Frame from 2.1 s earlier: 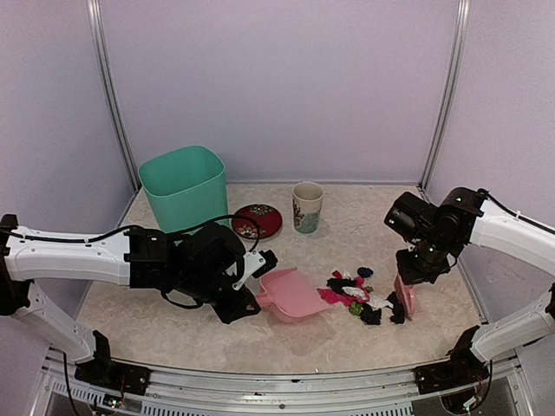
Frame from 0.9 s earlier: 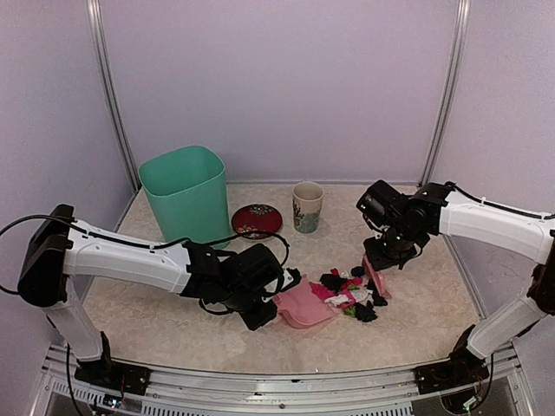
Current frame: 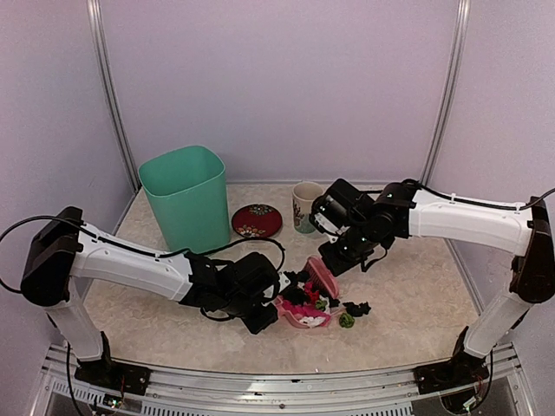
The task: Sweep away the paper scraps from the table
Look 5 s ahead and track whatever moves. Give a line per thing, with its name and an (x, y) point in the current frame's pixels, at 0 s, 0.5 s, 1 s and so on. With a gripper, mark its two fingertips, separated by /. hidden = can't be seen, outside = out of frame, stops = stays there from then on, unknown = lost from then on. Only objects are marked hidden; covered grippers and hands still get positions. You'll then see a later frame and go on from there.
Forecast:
pink dustpan: (300, 308) (300, 306) (295, 297) (291, 289) (282, 247) (253, 190) (217, 159) (197, 153) (185, 145) (171, 130) (164, 121)
pink hand brush: (323, 275) (330, 267) (349, 258) (368, 250) (372, 249) (370, 249) (368, 249) (368, 249) (368, 248) (369, 245) (364, 239)
long white paper scrap: (314, 320) (317, 314) (318, 303) (319, 293) (317, 252) (292, 189) (252, 221) (236, 270) stops
long pink paper scrap: (304, 310) (299, 310) (298, 301) (296, 292) (292, 253) (271, 194) (249, 225) (243, 273) stops
navy paper scrap: (304, 276) (301, 273) (303, 268) (306, 264) (315, 274) stops
small pink paper scrap: (309, 284) (307, 281) (317, 279) (326, 278) stops
twisted black paper scrap: (330, 299) (327, 294) (342, 283) (356, 271) (359, 269) (356, 269) (355, 268) (354, 268) (354, 267) (353, 264) (344, 258)
narrow black paper scrap: (317, 290) (317, 281) (334, 270) (351, 260) (354, 258) (352, 257) (350, 257) (349, 257) (349, 255) (349, 252) (340, 246)
large black paper scrap: (294, 294) (290, 291) (286, 283) (283, 276) (274, 237) (245, 182) (205, 154) (183, 152) hidden hidden hidden
red paper scrap: (311, 294) (308, 290) (305, 283) (302, 275) (295, 236) (265, 180) (221, 150) hidden hidden hidden hidden
green paper scrap: (321, 304) (309, 305) (310, 294) (310, 283) (306, 240) (279, 176) (233, 142) (199, 139) hidden hidden hidden
small red paper scrap: hidden hidden hidden (280, 263) (272, 225) (243, 172) hidden hidden hidden hidden hidden
small white paper scrap: (300, 284) (296, 281) (293, 272) (290, 264) (283, 224) (255, 170) hidden hidden hidden hidden hidden
robot's left gripper: (269, 312)/(274, 319) (267, 313)/(272, 319) (264, 314)/(269, 320) (259, 301)/(265, 307) (253, 267)/(260, 272) (221, 204)/(230, 207) (189, 181)/(196, 181) (172, 179)/(177, 175) (164, 183)/(164, 177) (154, 164)/(149, 157) (147, 154)/(142, 147)
robot's right gripper: (328, 266)/(330, 265) (336, 256)/(338, 255) (359, 244)/(362, 243) (377, 240)/(380, 239) (381, 242)/(384, 242) (379, 242)/(382, 242) (378, 241)/(381, 241) (378, 242)/(380, 241) (377, 242)/(380, 242) (381, 239)/(383, 239) (374, 233)/(376, 232)

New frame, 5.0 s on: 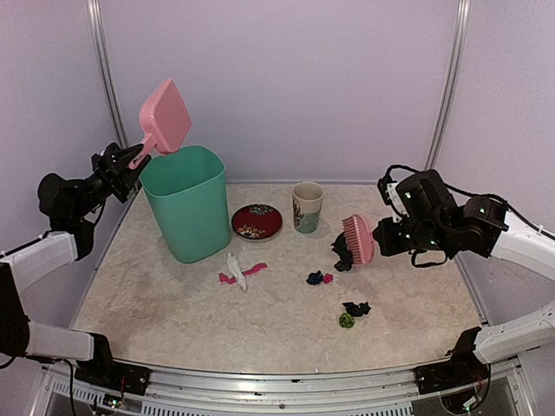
pink dustpan: (164, 120) (175, 115) (184, 125) (188, 134) (189, 140) (195, 143) (201, 147) (207, 150) (226, 158) (238, 169) (241, 199)
pink hand brush: (362, 238) (317, 239) (293, 265) (280, 238) (279, 251) (292, 254) (306, 256) (319, 259) (344, 253) (387, 289) (361, 294)
long white paper scrap: (236, 270) (236, 270) (236, 270) (236, 270) (236, 270) (253, 281) (271, 293) (289, 304) stops
long pink paper scrap: (243, 273) (243, 273) (243, 273) (243, 273) (243, 273) (259, 283) (276, 293) (293, 303) stops
green paper scrap: (346, 321) (346, 321) (346, 321) (346, 321) (346, 321) (346, 321) (346, 321) (346, 321) (346, 321) (346, 321) (333, 315)
black paper scrap: (356, 309) (356, 309) (356, 309) (356, 309) (356, 309) (356, 309) (356, 309) (356, 309) (356, 309) (356, 309) (336, 302)
twisted black paper scrap: (343, 257) (295, 260) (281, 283) (267, 253) (247, 252) (262, 262) (278, 273) (294, 284) stops
narrow black paper scrap: (339, 245) (289, 249) (264, 309) (264, 310) (264, 310) (276, 314) (288, 317) (300, 320) stops
robot's left gripper: (147, 155)/(142, 148) (153, 147)/(150, 140) (159, 161)/(157, 154) (160, 168)/(159, 162) (160, 173)/(160, 168) (159, 176)/(159, 171) (159, 176)/(159, 171) (170, 181)/(171, 176) (192, 187)/(193, 183) (200, 196)/(203, 194) (204, 209)/(207, 208)
robot's right gripper: (376, 233)/(378, 233) (349, 230)/(351, 228) (312, 258)/(313, 256) (298, 241)/(300, 239) (271, 247)/(271, 244) (253, 260)/(252, 257) (273, 289)/(271, 286) (328, 276)/(327, 273) (353, 252)/(354, 249) (392, 273)/(395, 272) (377, 293)/(380, 293)

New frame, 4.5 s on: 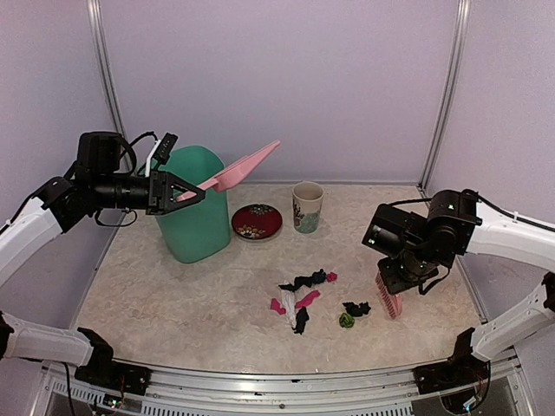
pink dustpan: (238, 170) (241, 201) (246, 248) (251, 285) (248, 319) (249, 338) (262, 329) (271, 325) (273, 323) (271, 317) (268, 304)
pink hand brush: (390, 293) (358, 294) (338, 287) (356, 263) (359, 253) (348, 254) (322, 269) (297, 289) (292, 299) (304, 293) (325, 282)
long white paper scrap: (290, 305) (290, 305) (287, 304) (285, 304) (285, 304) (285, 304) (284, 305) (275, 316) (262, 327) (259, 319) (255, 307)
long pink paper scrap: (294, 303) (294, 303) (288, 302) (285, 302) (285, 302) (285, 302) (284, 304) (272, 316) (263, 323) (257, 316) (253, 304)
navy paper scrap: (318, 277) (318, 277) (316, 276) (317, 276) (317, 276) (317, 276) (313, 280) (288, 301) (273, 313) (270, 305) (267, 293)
small pink paper scrap: (331, 276) (331, 276) hidden (331, 276) (331, 276) (331, 276) (331, 276) hidden hidden (296, 311) (302, 302)
green paper scrap: (346, 321) (332, 315) (314, 310) (309, 309) (309, 309) (309, 309) (309, 310) (303, 317) (289, 329) (286, 322) (284, 309)
black paper scrap: (356, 309) (335, 302) (312, 291) (312, 289) (313, 289) (313, 289) (310, 291) (292, 307) (280, 319) (279, 314) (276, 301)
twisted black paper scrap: (296, 283) (296, 283) (290, 280) (288, 278) (288, 278) (288, 278) (286, 280) (273, 294) (267, 307) (266, 296) (263, 283)
narrow black paper scrap: (301, 321) (301, 321) (300, 320) (300, 320) (300, 320) (300, 320) (300, 320) (296, 325) (285, 334) (282, 328) (281, 316)
robot's left gripper: (201, 197)/(203, 195) (203, 215)/(207, 214) (207, 269)/(213, 270) (213, 296)/(219, 298) (211, 339)/(218, 344) (212, 352)/(219, 358) (228, 344)/(235, 349) (238, 338)/(245, 343) (240, 339)/(246, 344) (236, 333)/(243, 338) (234, 320)/(241, 325)
robot's right gripper: (394, 280)/(397, 278) (369, 290)/(371, 290) (344, 270)/(347, 271) (367, 250)/(370, 250) (368, 241)/(371, 240) (350, 244)/(352, 242) (319, 263)/(321, 261) (295, 288)/(297, 285) (293, 288)/(295, 286) (306, 284)/(307, 281) (327, 272)/(329, 270)

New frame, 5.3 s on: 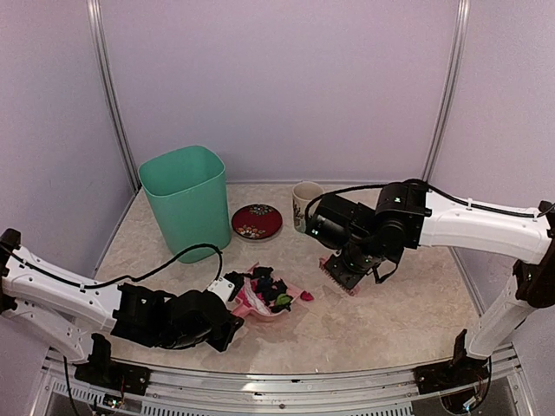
pink dustpan: (265, 296) (268, 309) (276, 313) (282, 315) (278, 302) (275, 291) (269, 282) (264, 283) (263, 302) (265, 309) (270, 307)
pink hand brush: (340, 274) (331, 280) (312, 288) (302, 295) (313, 285) (325, 269) (333, 261) (331, 258) (310, 264) (298, 269) (296, 271)
long white paper scrap: (253, 298) (257, 309) (264, 316) (269, 320) (268, 306) (266, 294) (259, 286) (253, 287) (251, 304) (254, 310) (258, 307)
long pink paper scrap: (250, 296) (254, 307) (261, 314) (267, 317) (266, 303) (264, 291) (256, 283) (251, 284) (250, 301) (253, 307) (257, 304)
navy paper scrap: (265, 284) (270, 297) (276, 302) (279, 306) (278, 293) (276, 283) (269, 275) (264, 275) (263, 293) (265, 300) (270, 298)
small pink paper scrap: (306, 296) (306, 296) hidden hidden hidden (306, 278) hidden hidden (292, 285) hidden hidden
green paper scrap: (283, 300) (285, 314) (292, 319) (297, 322) (297, 310) (295, 299) (290, 289) (285, 288) (282, 304) (284, 311) (290, 310)
black paper scrap: (274, 292) (277, 305) (283, 310) (287, 314) (287, 301) (285, 290) (278, 281) (273, 281) (270, 298) (272, 305) (277, 303)
twisted black paper scrap: (261, 274) (265, 287) (271, 293) (274, 297) (275, 283) (273, 271) (265, 263) (259, 263) (258, 281) (261, 288) (266, 286)
narrow black paper scrap: (280, 307) (283, 321) (289, 326) (294, 328) (293, 317) (292, 306) (286, 297) (281, 297) (278, 313) (280, 319) (285, 318)
robot's left gripper: (233, 316)/(241, 321) (232, 329)/(239, 334) (241, 332)/(247, 338) (248, 330)/(255, 336) (247, 321)/(254, 327) (246, 311)/(253, 316) (243, 299)/(250, 303) (232, 309)/(240, 314) (229, 323)/(237, 328) (235, 325)/(242, 330) (241, 326)/(248, 330)
robot's right gripper: (342, 267)/(344, 265) (333, 271)/(335, 269) (314, 277)/(316, 275) (306, 284)/(308, 282) (319, 279)/(321, 277) (333, 261)/(335, 259) (350, 246)/(353, 244) (336, 247)/(339, 246) (318, 256)/(321, 254) (308, 271)/(310, 269) (312, 271)/(314, 269)

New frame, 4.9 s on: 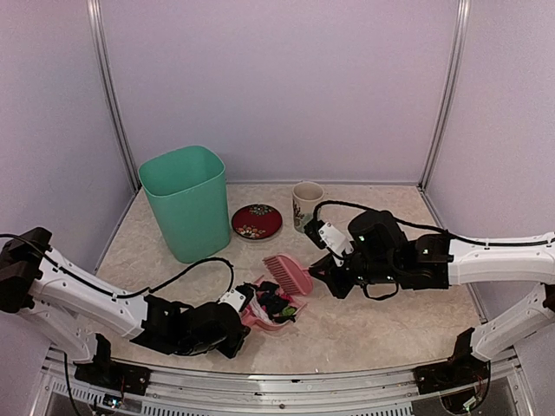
pink dustpan: (270, 309) (274, 301) (274, 295) (279, 303) (284, 308) (288, 303) (292, 281) (288, 259) (269, 224) (242, 165) (212, 152)
pink hand brush: (292, 274) (312, 259) (334, 245) (326, 270) (310, 280) (312, 278) (326, 254) (343, 228) (363, 210) (350, 238) (340, 250)
long white paper scrap: (258, 309) (262, 300) (262, 294) (268, 304) (275, 312) (277, 305) (279, 285) (275, 265) (256, 229) (229, 168) (195, 154)
long pink paper scrap: (257, 306) (259, 297) (260, 292) (265, 302) (273, 308) (276, 300) (277, 279) (271, 257) (253, 222) (224, 162) (192, 157)
navy paper scrap: (269, 300) (273, 291) (273, 286) (278, 295) (284, 299) (287, 295) (292, 275) (288, 252) (268, 215) (241, 155) (209, 140)
small pink paper scrap: hidden (307, 289) (309, 287) (306, 290) (301, 294) (300, 292) (307, 271) (303, 247) (285, 210) (256, 148) hidden
green paper scrap: (289, 311) (293, 304) (294, 299) (298, 307) (302, 313) (307, 309) (312, 289) (309, 266) (291, 228) (263, 162) (226, 136)
black paper scrap: (277, 304) (281, 296) (282, 292) (287, 299) (292, 305) (295, 301) (299, 281) (295, 258) (277, 220) (249, 160) (214, 141)
twisted black paper scrap: (265, 288) (268, 280) (268, 274) (274, 282) (279, 287) (281, 282) (287, 262) (281, 239) (262, 203) (233, 147) (200, 141)
narrow black paper scrap: (284, 319) (289, 312) (290, 307) (293, 316) (298, 320) (302, 316) (307, 297) (303, 276) (285, 238) (256, 171) (218, 144)
robot's left gripper: (240, 325)/(247, 330) (244, 320)/(251, 325) (244, 315)/(251, 320) (250, 322)/(256, 327) (254, 324)/(260, 329) (258, 319)/(264, 324) (260, 303)/(267, 308) (255, 288)/(263, 293) (241, 250)/(249, 255) (217, 192)/(226, 194) (185, 174)/(192, 171)
robot's right gripper: (311, 272)/(312, 270) (331, 259)/(333, 257) (351, 248)/(354, 246) (334, 272)/(336, 271) (325, 280)/(327, 278) (331, 277)/(333, 275) (348, 254)/(350, 252) (365, 232)/(367, 230) (388, 214)/(391, 213) (367, 244)/(370, 243) (353, 253)/(355, 252)

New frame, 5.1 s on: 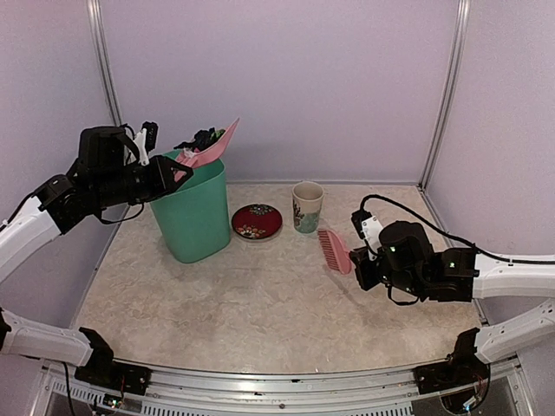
pink dustpan: (207, 151) (198, 161) (179, 139) (174, 143) (169, 128) (178, 112) (198, 129) (221, 187) (242, 240) (250, 263) (260, 280)
pink hand brush: (338, 251) (338, 251) (336, 254) (336, 254) (338, 253) (337, 249) (319, 250) (312, 260) (306, 268) (306, 273) (310, 274)
green paper scrap: (220, 133) hidden hidden (180, 182) hidden hidden hidden hidden hidden hidden hidden
twisted black paper scrap: (194, 141) (192, 151) (165, 131) hidden hidden hidden hidden hidden hidden hidden hidden
robot's left gripper: (184, 176)/(190, 172) (181, 191)/(183, 186) (167, 168)/(165, 160) (162, 168)/(157, 160) (159, 159)/(154, 151) (159, 143)/(155, 136) (171, 166)/(172, 162) (194, 230)/(198, 229) (212, 263)/(218, 263) (222, 281)/(228, 281) (237, 295)/(244, 296)
robot's right gripper: (352, 254)/(354, 253) (352, 256)/(355, 254) (350, 257)/(352, 256) (350, 257)/(353, 255) (351, 256)/(353, 255) (354, 250)/(356, 249) (340, 244)/(342, 244) (339, 263)/(341, 264) (327, 266)/(331, 268) (336, 274)/(350, 280) (355, 270)/(373, 276)

